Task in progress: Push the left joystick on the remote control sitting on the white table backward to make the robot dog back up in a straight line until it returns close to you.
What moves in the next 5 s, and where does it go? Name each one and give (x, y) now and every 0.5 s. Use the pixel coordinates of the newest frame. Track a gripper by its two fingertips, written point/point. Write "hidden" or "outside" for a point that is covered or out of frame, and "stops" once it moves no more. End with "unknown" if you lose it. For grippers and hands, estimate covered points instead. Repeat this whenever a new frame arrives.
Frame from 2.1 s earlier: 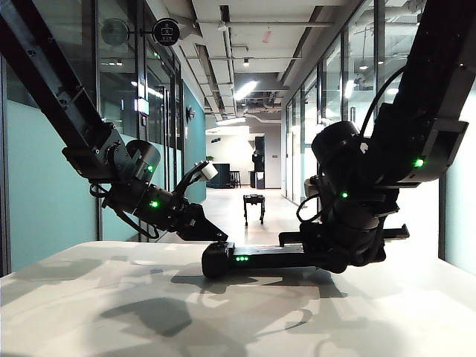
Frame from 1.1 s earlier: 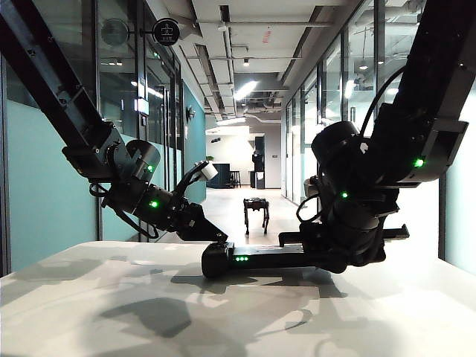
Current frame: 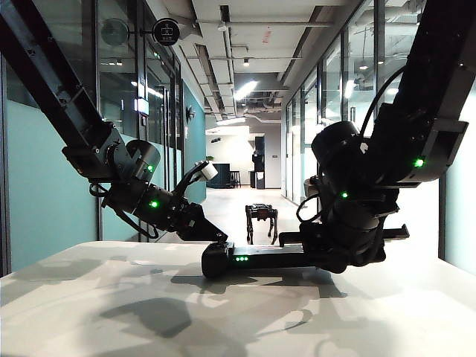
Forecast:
black quadruped robot dog: (262, 220) (264, 224) (269, 229) (271, 234) (274, 236) stops
robot's left gripper: (227, 238)/(227, 238) (227, 239)/(227, 239) (227, 239)/(227, 239) (227, 239)/(227, 239) (219, 237)/(219, 237) (200, 200)/(200, 200) (196, 149)/(196, 149) (187, 129)/(187, 129) (174, 91)/(174, 91) (148, 28)/(148, 28) outside
robot's right gripper: (317, 262)/(338, 262) (316, 262)/(338, 262) (316, 262)/(338, 262) (316, 263)/(338, 262) (316, 262)/(338, 261) (315, 262)/(339, 261) (309, 259)/(345, 256) (313, 250)/(347, 246) (331, 217)/(335, 217) (342, 187)/(343, 187) (364, 145)/(365, 145)

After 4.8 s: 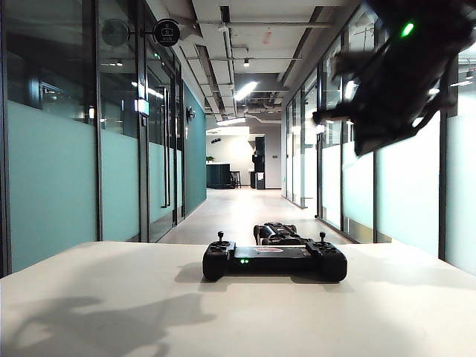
robot's left gripper: outside (54, 17)/(54, 17) outside outside outside stops
robot's right gripper: (355, 155)/(356, 155) (371, 135)/(372, 135) (379, 131)/(380, 131) (397, 109)/(398, 109) (402, 89)/(403, 89) (430, 93)/(432, 93) outside outside outside outside outside

